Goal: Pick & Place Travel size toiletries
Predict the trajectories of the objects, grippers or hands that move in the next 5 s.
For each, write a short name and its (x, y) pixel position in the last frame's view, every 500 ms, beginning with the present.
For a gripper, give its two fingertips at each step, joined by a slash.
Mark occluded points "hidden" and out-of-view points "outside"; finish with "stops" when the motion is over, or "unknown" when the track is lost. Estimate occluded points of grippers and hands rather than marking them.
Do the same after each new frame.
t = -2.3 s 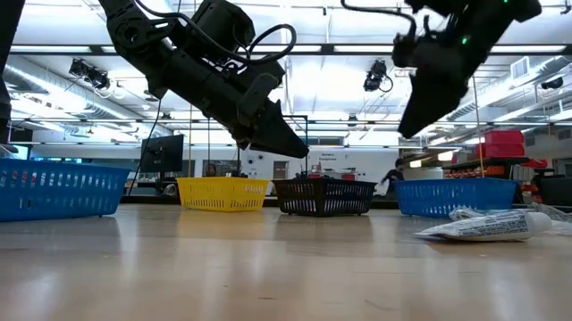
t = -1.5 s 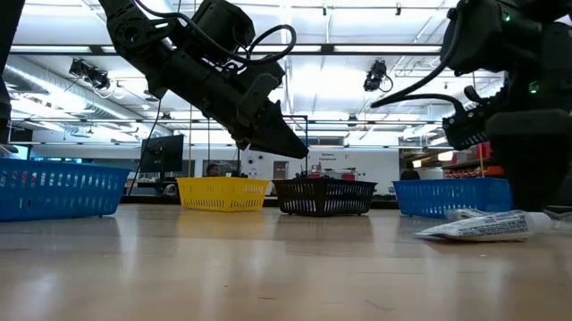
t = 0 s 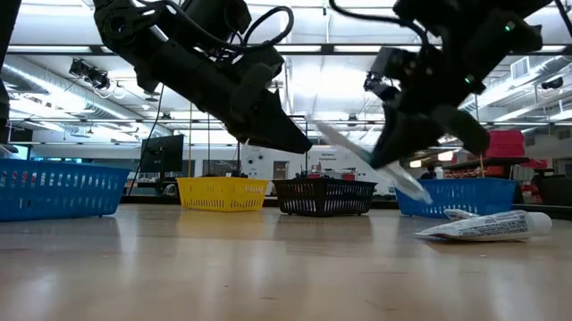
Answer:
plastic-wrapped green and white toothbrush: (369, 160) (359, 180) (346, 175) (335, 168) (284, 141) (233, 114) (179, 96) (111, 115) (49, 138) (17, 168) (20, 168)
robot's left gripper: (305, 150)/(311, 146) (312, 141)/(317, 134) (313, 139)/(318, 133) (315, 137)/(317, 135) (314, 137)/(315, 136) (276, 89)/(277, 87) (155, 57)/(156, 55) (85, 69)/(84, 66) (54, 99)/(53, 97) (13, 138)/(8, 136) (114, 104)/(107, 91)
robot's right gripper: (371, 163)/(370, 162) (364, 188)/(363, 187) (340, 169)/(340, 168) (335, 164)/(335, 162) (326, 153)/(325, 149) (332, 97)/(337, 91) (336, 101)/(341, 93) (337, 103)/(342, 96) (337, 103)/(341, 97) (337, 103)/(341, 96) (335, 102)/(333, 101)

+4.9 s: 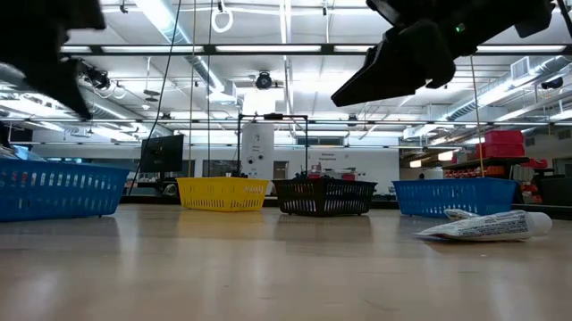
white toothpaste tube: (488, 226) (488, 226) (488, 226) (488, 226) (426, 188) (345, 155) hidden hidden hidden hidden hidden
small clear plastic toiletry packet: (493, 222) (493, 222) (493, 222) (493, 222) (493, 222) (493, 222) (493, 222) (493, 222) (493, 222) (489, 224) (484, 215)
robot's left gripper: (81, 123)/(72, 113) (191, 39)/(190, 20) (210, 50)/(214, 36) (215, 64)/(222, 54) stops
robot's right gripper: (335, 102)/(334, 99) (333, 102)/(331, 105) (404, 102)/(380, 113) (514, 225)/(464, 220) (492, 236)/(473, 233) (310, 121)/(312, 117) (317, 167)/(318, 163) (330, 140)/(333, 138) (461, 193)/(466, 196) (448, 217)/(458, 223) (443, 214)/(445, 215)

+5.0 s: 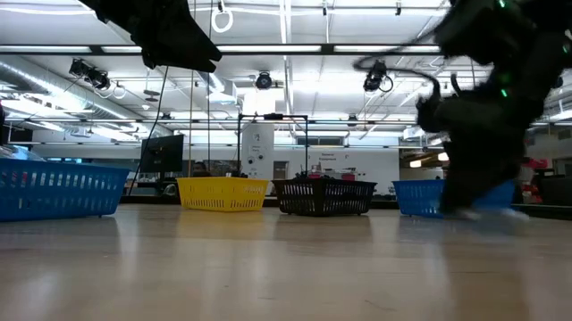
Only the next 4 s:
small clear plastic toiletry packet: (484, 215) (441, 136) hidden hidden hidden hidden hidden hidden hidden
robot's left gripper: (215, 68)/(221, 57) (215, 68)/(221, 57) (216, 67)/(221, 56) (186, 41)/(193, 29) (147, 45)/(147, 30) (144, 43)/(134, 26) (149, 54)/(136, 37) (154, 65)/(144, 49) (154, 65)/(144, 51)
robot's right gripper: (443, 214)/(445, 215) (421, 132)/(424, 132) (430, 169)/(438, 165) (401, 77)/(393, 85) outside/(421, 7) (461, 8)/(454, 14) (473, 30)/(465, 35) (491, 45)/(482, 49) (492, 62)/(482, 66)

